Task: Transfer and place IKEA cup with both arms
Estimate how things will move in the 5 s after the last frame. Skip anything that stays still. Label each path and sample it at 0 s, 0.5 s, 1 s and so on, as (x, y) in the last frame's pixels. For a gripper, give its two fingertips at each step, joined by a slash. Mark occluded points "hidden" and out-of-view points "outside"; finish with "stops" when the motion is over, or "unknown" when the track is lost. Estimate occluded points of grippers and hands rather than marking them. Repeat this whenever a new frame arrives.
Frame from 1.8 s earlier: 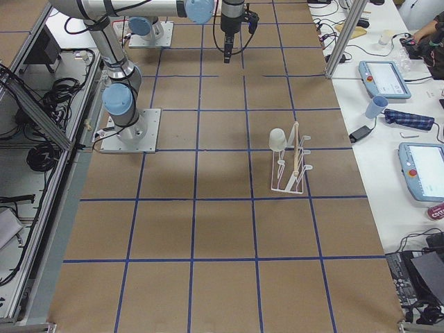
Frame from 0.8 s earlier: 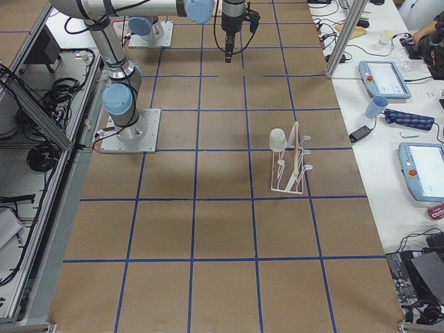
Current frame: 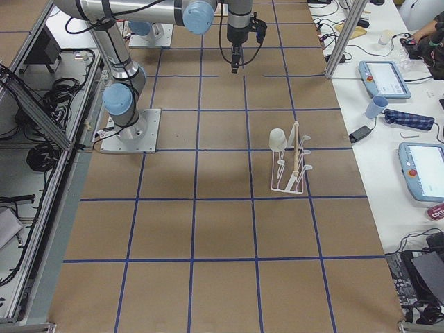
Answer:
right gripper: (234, 73)/(234, 67) (253, 99)/(252, 92) (272, 125)/(270, 118) (281, 140)/(280, 132) (281, 142)/(280, 134) stops

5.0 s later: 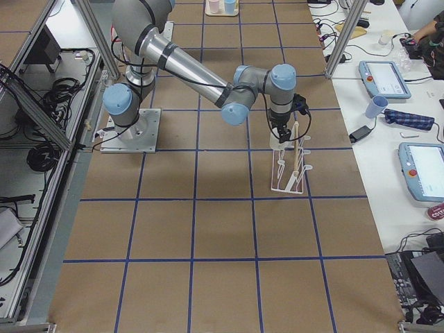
white plastic cup: (278, 138) (276, 131) (269, 106) (260, 80) (255, 63) hidden hidden hidden (240, 19) (237, 18) (235, 16)
right gripper: (282, 143)/(280, 136) (280, 134)/(278, 127) (273, 112)/(270, 105) (265, 88)/(261, 81) (257, 61)/(253, 55) (250, 37)/(249, 31) (247, 33)/(247, 27) (245, 30)/(245, 22) (242, 27)/(242, 20) (239, 26)/(239, 18) (237, 24)/(237, 16)

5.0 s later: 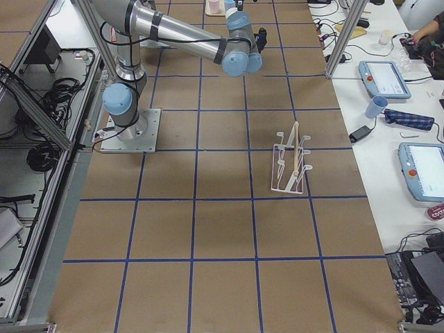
right gripper: (237, 24)/(237, 16) (237, 24)/(237, 15) (237, 25)/(237, 15) (241, 30)/(241, 20) (246, 38)/(245, 28) (242, 47)/(243, 39) (236, 56)/(238, 51) (231, 60)/(233, 55) (226, 60)/(228, 55) (222, 60)/(223, 55) (221, 60)/(222, 54)

